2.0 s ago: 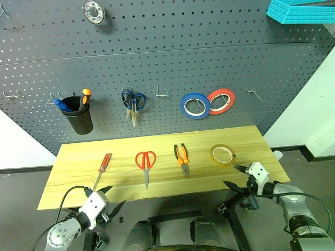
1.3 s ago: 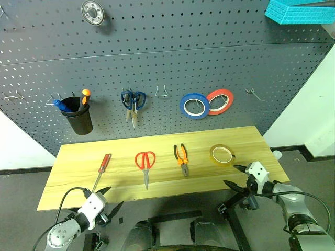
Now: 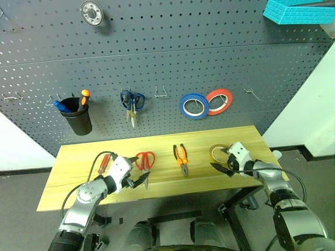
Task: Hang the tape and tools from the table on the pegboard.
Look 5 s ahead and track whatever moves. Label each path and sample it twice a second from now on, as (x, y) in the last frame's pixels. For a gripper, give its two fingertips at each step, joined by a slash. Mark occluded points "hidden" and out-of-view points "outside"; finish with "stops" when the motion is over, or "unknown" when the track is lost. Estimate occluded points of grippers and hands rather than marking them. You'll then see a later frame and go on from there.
yellow tape roll: (222, 155) (221, 154) (222, 152) (223, 150) (226, 151) (257, 128) (264, 98) (252, 92) (248, 95) stops
orange and black pliers: (182, 159) (181, 159) (181, 157) (181, 155) (182, 155) (182, 155) (180, 154) stops
left gripper: (139, 157)/(151, 172) (152, 164)/(161, 179) (158, 167)/(167, 184) (158, 171)/(168, 188) (156, 168)/(167, 184) (161, 139)/(174, 155) (166, 133)/(179, 149) (161, 136)/(175, 152) (138, 151)/(149, 165) (125, 170)/(135, 184) (126, 170)/(135, 184)
right gripper: (210, 163)/(220, 150) (206, 164)/(215, 151) (212, 167)/(217, 153) (212, 165)/(217, 154) (216, 159)/(218, 154) (255, 141)/(259, 137) (255, 112)/(259, 106) (246, 112)/(252, 100) (188, 157)/(197, 147) (169, 153)/(177, 140) (169, 155)/(178, 146)

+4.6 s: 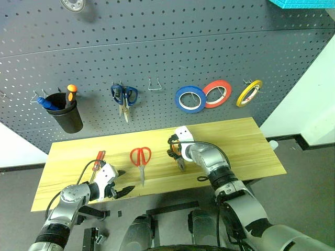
yellow tape roll: (249, 94) (248, 93) (247, 93) (249, 93) (250, 94) (251, 92) (252, 90) (255, 88) stops
orange and black pliers: (178, 154) (177, 154) (177, 154) (173, 148) (149, 108) (142, 64) (146, 46) (153, 44) (155, 48) (153, 48) (150, 54)
left gripper: (126, 172)/(136, 186) (126, 169)/(135, 184) (125, 167)/(135, 182) (120, 159)/(132, 172) (97, 128)/(117, 136) (103, 122)/(124, 131) (117, 131)/(136, 142) (117, 132)/(136, 144) stops
right gripper: (167, 152)/(175, 139) (169, 156)/(178, 147) (171, 159)/(180, 154) (169, 153)/(176, 148) (149, 121)/(159, 106) (141, 82)/(155, 66) (137, 59)/(154, 50) (145, 56)/(162, 49) (147, 57)/(164, 50) (145, 57)/(162, 51) (142, 62)/(159, 53)

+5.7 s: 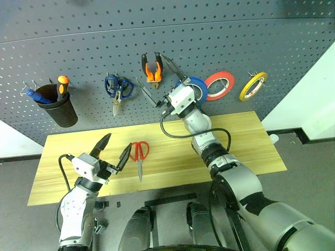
orange and black pliers: (153, 71) (155, 71) (155, 71) (155, 72) (155, 73) (155, 73) (161, 72) (162, 72) (161, 73) (159, 73) (156, 74)
red-handled scissors: (140, 157) (140, 157) (140, 157) (140, 157) (138, 157) (130, 152) (106, 126) (106, 97) (117, 95) (117, 97) (116, 98)
left gripper: (111, 133)/(131, 142) (100, 145)/(131, 146) (113, 156)/(141, 155) (129, 160)/(147, 159) (135, 161)/(143, 160) (127, 157)/(133, 156) (105, 133)/(113, 134) (105, 104)/(113, 106) (103, 107)/(118, 110) (91, 143)/(109, 143) (86, 160)/(100, 160)
right gripper: (136, 78)/(159, 53) (153, 128)/(168, 102) (166, 158)/(172, 132) (170, 164)/(175, 138) (171, 162)/(177, 137) (171, 162)/(177, 135) (171, 154)/(177, 127) (171, 148)/(177, 119) (171, 149)/(177, 120) (174, 164)/(178, 137) (178, 172)/(182, 146)

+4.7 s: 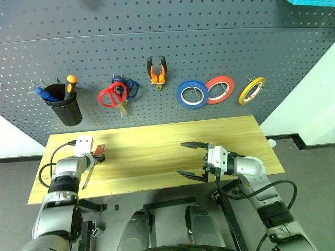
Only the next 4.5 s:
yellow tape roll: (252, 91) (249, 91) (245, 90) (252, 94) (248, 94) (248, 95) (248, 95) (246, 95) (243, 96) (241, 98)
orange and black pliers: (158, 74) (155, 75) (151, 75) (159, 76) (156, 78) (156, 78) (156, 79) (155, 80) (154, 83) (154, 86)
red-handled scissors: (115, 97) (117, 98) (114, 100) (124, 99) (116, 101) (117, 101) (116, 101) (116, 102) (118, 104) (120, 108)
red-handled screwdriver: (94, 165) (92, 166) (90, 166) (93, 112) (45, 55) (45, 66) (61, 92) (70, 98) (71, 102) (73, 106)
left gripper: (85, 159)/(104, 158) (87, 161)/(98, 161) (88, 162)/(93, 162) (90, 111)/(97, 112) (41, 55)/(53, 55) (40, 62)/(51, 62) (35, 67)/(54, 68) (56, 83)/(79, 87) (89, 154)/(105, 162) (96, 179)/(110, 187)
right gripper: (175, 170)/(179, 144) (180, 174)/(184, 148) (184, 176)/(187, 150) (174, 153)/(181, 125) (173, 150)/(180, 123) (174, 150)/(181, 122) (175, 147)/(182, 119) (182, 156)/(188, 130) (210, 173)/(218, 153) (223, 178)/(233, 160)

